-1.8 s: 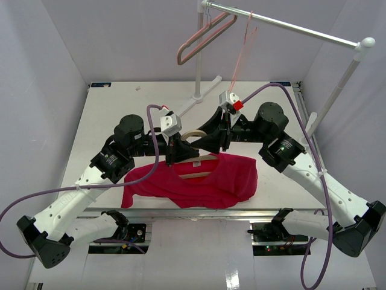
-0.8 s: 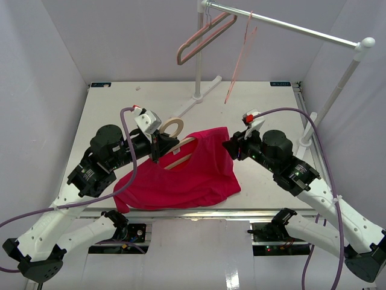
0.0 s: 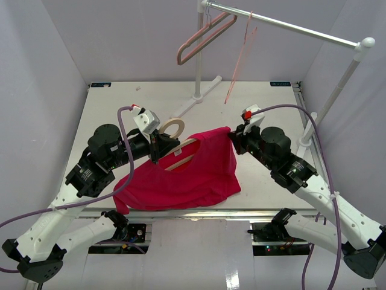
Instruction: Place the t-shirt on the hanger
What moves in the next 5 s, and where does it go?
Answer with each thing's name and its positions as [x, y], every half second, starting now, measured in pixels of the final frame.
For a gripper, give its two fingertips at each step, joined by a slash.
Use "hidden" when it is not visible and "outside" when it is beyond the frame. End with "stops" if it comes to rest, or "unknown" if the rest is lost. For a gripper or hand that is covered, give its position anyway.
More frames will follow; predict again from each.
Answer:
red t-shirt: [184, 173] [179, 177] [180, 182] [187, 185] [191, 186] [191, 186] [205, 184] [216, 179] [221, 178] stops
wooden hanger: [177, 151] [178, 156] [182, 162] [189, 168] [192, 171] [193, 171] [206, 165] [220, 158] [225, 158] [227, 158] [229, 154]
robot's left gripper: [180, 140]/[180, 140] [179, 144]/[179, 144] [186, 152]/[186, 152] [192, 160]/[192, 160] [198, 161]/[198, 161] [198, 163]/[198, 163] [175, 144]/[181, 155] [143, 145]/[154, 152] [136, 144]/[148, 151] [153, 148]/[153, 148] [148, 147]/[148, 147]
robot's right gripper: [228, 133]/[229, 133] [227, 125]/[230, 123] [225, 134]/[234, 123] [208, 148]/[210, 133] [197, 154]/[197, 139] [191, 147]/[191, 147] [201, 141]/[201, 141] [221, 131]/[221, 130] [227, 133]/[228, 132] [230, 133]/[230, 132] [235, 130]/[236, 129]

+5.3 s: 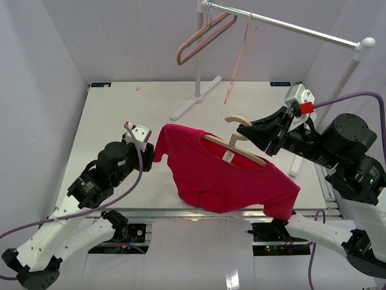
red t-shirt: [222, 175] [235, 181] [249, 169] [264, 142] [271, 128] [277, 113] [282, 106] stops
wooden hanger: [230, 151] [245, 157] [261, 139] [276, 102] [289, 85] [301, 66] [307, 56] [307, 55] [308, 56] stops
robot's left gripper: [143, 146]/[156, 152] [158, 140]/[175, 151] [172, 146]/[188, 154] [180, 156]/[194, 160] [180, 166]/[194, 170] [180, 166]/[196, 173] [181, 167]/[196, 174] stops
robot's right gripper: [238, 127]/[238, 126] [252, 139]/[253, 139] [269, 120]/[270, 120] [291, 62]/[293, 62] [295, 50]/[297, 50] [313, 39]/[315, 40] [317, 30]/[318, 30] [321, 30]/[322, 30] [320, 27]/[326, 29] [312, 22]/[342, 31] [282, 52]/[310, 56]

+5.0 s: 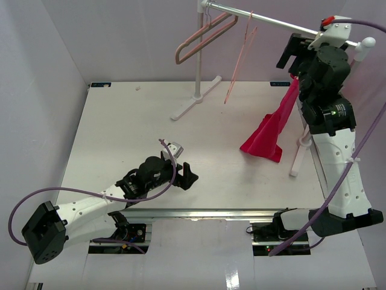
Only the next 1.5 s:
robot's left gripper: [183, 167]/[197, 176] [179, 162]/[194, 172] [176, 159]/[192, 169] [174, 158]/[189, 168]
robot's right gripper: [287, 48]/[315, 54] [245, 98]/[269, 94] [221, 141]/[239, 133] [215, 164]/[231, 154]

